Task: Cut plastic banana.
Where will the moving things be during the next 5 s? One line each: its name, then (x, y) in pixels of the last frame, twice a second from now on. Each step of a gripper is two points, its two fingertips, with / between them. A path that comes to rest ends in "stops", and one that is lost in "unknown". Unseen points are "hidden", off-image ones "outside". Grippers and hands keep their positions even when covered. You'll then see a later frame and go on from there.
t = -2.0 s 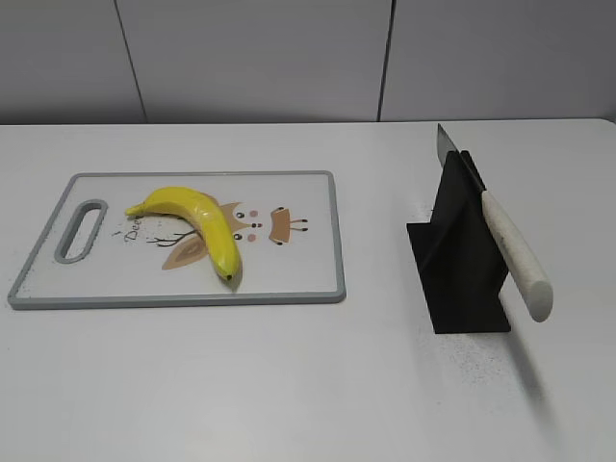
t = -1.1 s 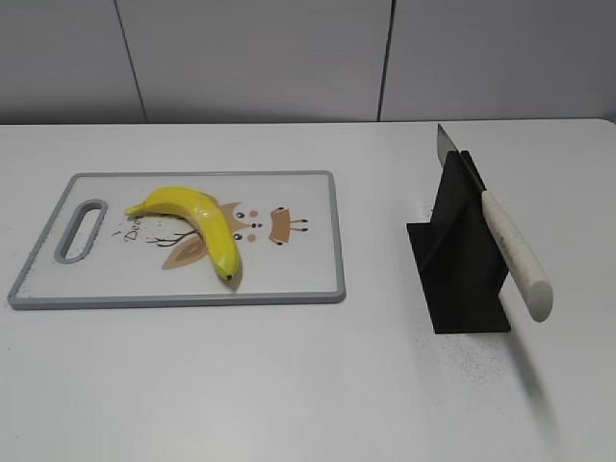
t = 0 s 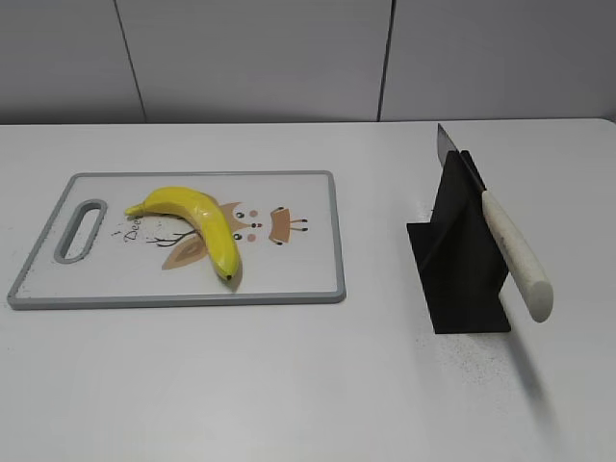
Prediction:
knife with white handle: (492, 218) (492, 218) (492, 218) (492, 218) (493, 218) (495, 217) (507, 189) (518, 126) (508, 79) (431, 83) (307, 69)
robot's right gripper: outside outside outside (491, 248)/(554, 240) (490, 288)/(532, 284) (508, 292)/(528, 291) (523, 233)/(544, 233) (533, 138)/(555, 139) (533, 90)/(553, 90) (514, 92)/(524, 81) (403, 74)/(405, 60)

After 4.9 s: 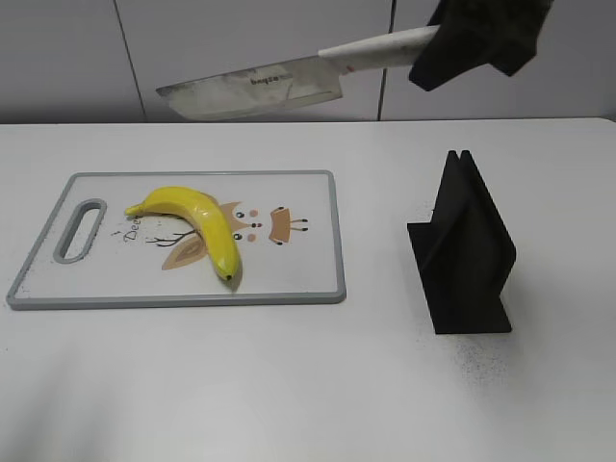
knife with white handle: (321, 72) (238, 51) (211, 46) (209, 55) (221, 114) (231, 166) (234, 172) (229, 127) (239, 109) (265, 106) (309, 95)
robot's left gripper: outside (15, 10)/(25, 60) (90, 37)/(94, 84) (96, 68)/(96, 71) (121, 121)/(121, 124) (162, 217)/(162, 220) (158, 206)/(159, 209) (137, 132)/(138, 134) (134, 107)/(140, 125) (82, 64)/(119, 97) outside/(15, 87)
robot's right gripper: (420, 72)/(422, 58) (337, 59)/(337, 47) (297, 45)/(296, 32) (303, 55)/(301, 42) (314, 105)/(313, 94) (326, 205)/(327, 196) (329, 200)/(329, 190) (326, 120)/(327, 107) (326, 110)/(328, 98) (347, 131)/(348, 122) (356, 80)/(363, 74)

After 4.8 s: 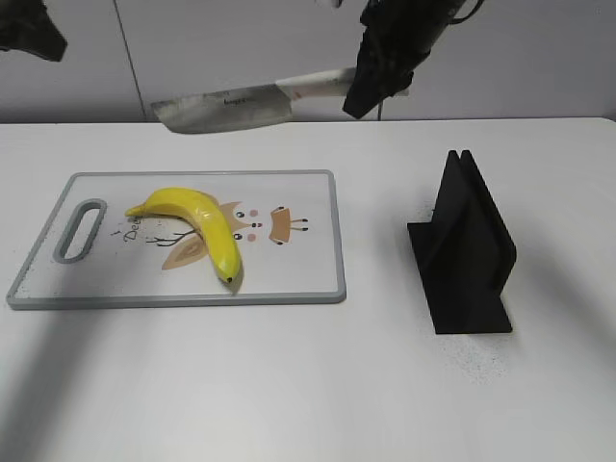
knife with white handle: (272, 100) (365, 87) (457, 73) (505, 114) (530, 138) (546, 161) (528, 175) (526, 173) (522, 178) (518, 183) (517, 194)
robot's left gripper: (18, 34)/(69, 55) outside outside outside outside stops
robot's right gripper: (351, 111)/(354, 102) (411, 43)/(424, 39) (500, 100)/(517, 97) (547, 166)/(566, 165) (595, 224)/(614, 224) (594, 230)/(614, 230) (564, 242)/(583, 241) (562, 239)/(582, 238) (548, 248)/(567, 247) (544, 256)/(563, 256) (553, 260)/(573, 260)

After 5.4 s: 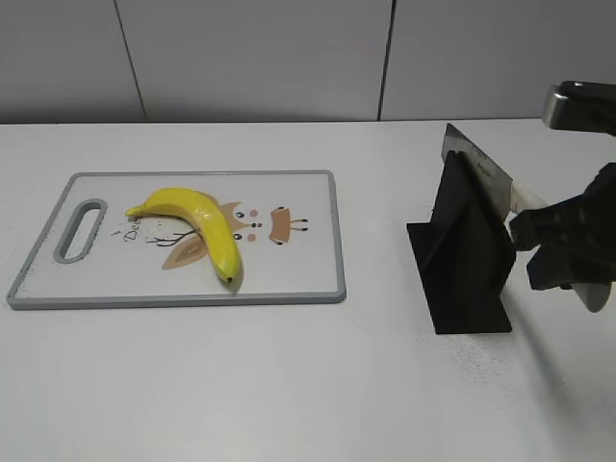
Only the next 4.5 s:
knife with white handle: (516, 203) (512, 203) (501, 207) (496, 225) stops
robot's right gripper: (538, 279)/(558, 279) (531, 274)/(551, 275) (511, 275)/(530, 275) (481, 267)/(541, 268) (496, 176)/(565, 166) outside outside outside stops

